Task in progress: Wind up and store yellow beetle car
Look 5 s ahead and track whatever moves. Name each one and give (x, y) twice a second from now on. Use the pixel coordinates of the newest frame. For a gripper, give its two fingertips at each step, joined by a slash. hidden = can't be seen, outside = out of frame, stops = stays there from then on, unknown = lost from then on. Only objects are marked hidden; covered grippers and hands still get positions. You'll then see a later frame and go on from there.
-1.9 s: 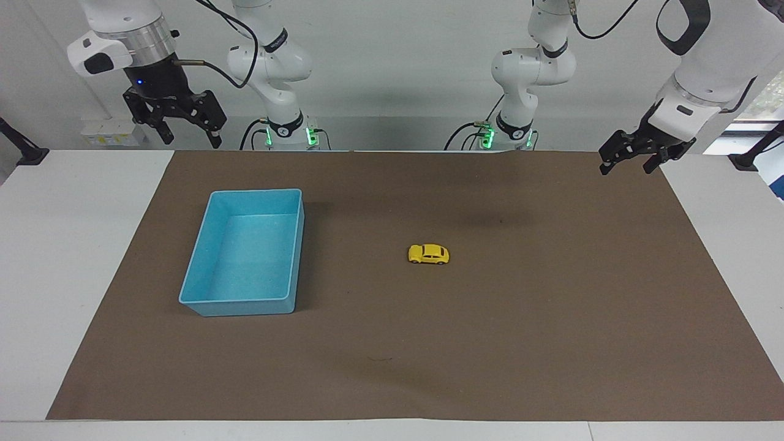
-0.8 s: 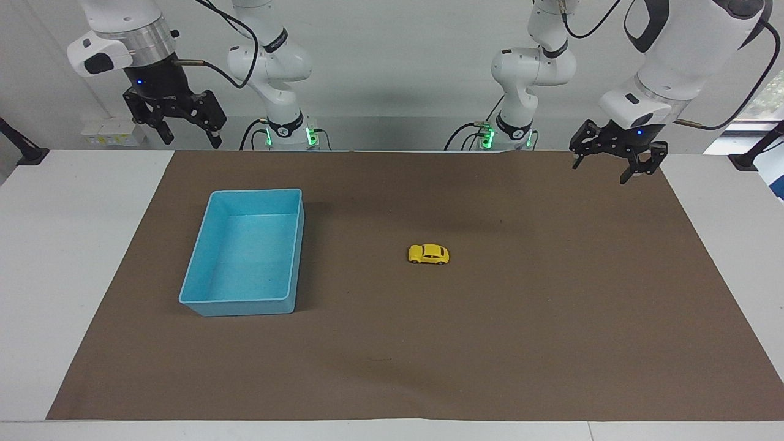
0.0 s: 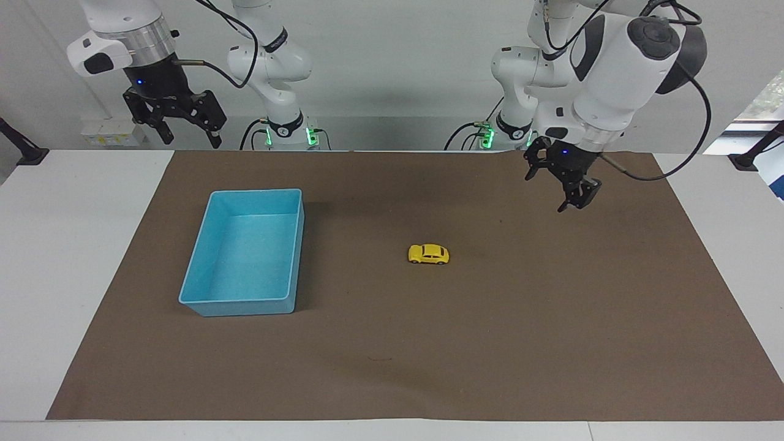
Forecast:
yellow beetle toy car: (429, 254) (429, 254) (429, 254) (429, 254) (429, 254) (430, 254) (435, 254) (449, 255) (473, 257) (492, 259) (472, 258)
robot's left gripper: (530, 180)/(560, 209) (486, 217)/(504, 248) (442, 229)/(452, 258) (422, 233)/(430, 261) (427, 243)/(431, 259) (427, 245)/(431, 258) (433, 245)/(437, 259) (449, 247)/(453, 260) (472, 249)/(475, 263) (494, 252)/(498, 266) (501, 235)/(510, 264)

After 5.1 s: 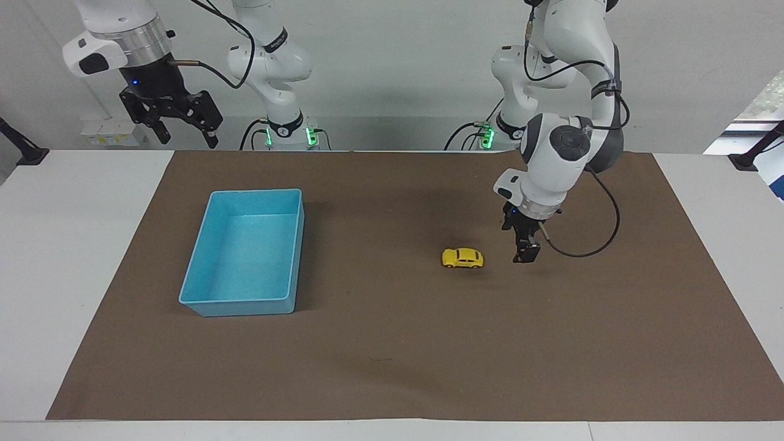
yellow beetle toy car: (462, 257) (352, 255) (324, 254) stops
robot's left gripper: (508, 229)/(519, 259) (560, 220)/(596, 241) (583, 207)/(625, 210) (602, 168)/(645, 170) stops
robot's right gripper: (168, 140)/(212, 145) (173, 138)/(217, 142) (185, 138)/(232, 132) (217, 144)/(258, 125) (241, 172)/(266, 143) (288, 210)/(297, 177) (300, 234)/(305, 202) (306, 251)/(310, 221) (317, 263)/(320, 234) (321, 271)/(323, 242) (328, 262)/(328, 247)

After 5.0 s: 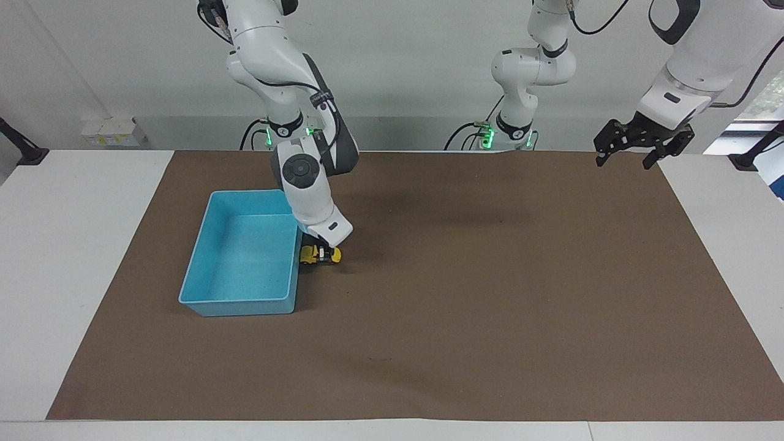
yellow beetle toy car: (320, 254) (323, 252) (322, 243) (297, 231) (265, 233) (252, 235) (255, 242) (258, 247) stops
robot's right gripper: (328, 262)/(328, 247) (328, 260)/(329, 245) (334, 253)/(335, 237) (303, 237)/(306, 221) (276, 240)/(278, 224) (256, 242)/(258, 227) (262, 249)/(264, 234) (265, 253)/(266, 238) (266, 258)/(268, 237) (259, 258)/(264, 227) (244, 240)/(260, 208)

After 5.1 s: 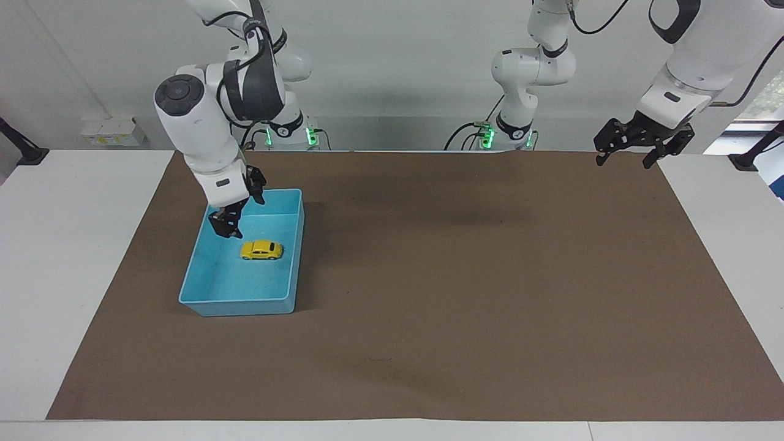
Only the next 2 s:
robot's right gripper: (238, 235)/(259, 204) (220, 203)/(257, 182) (209, 182)/(254, 175) (214, 170)/(259, 170) (211, 164)/(257, 164)

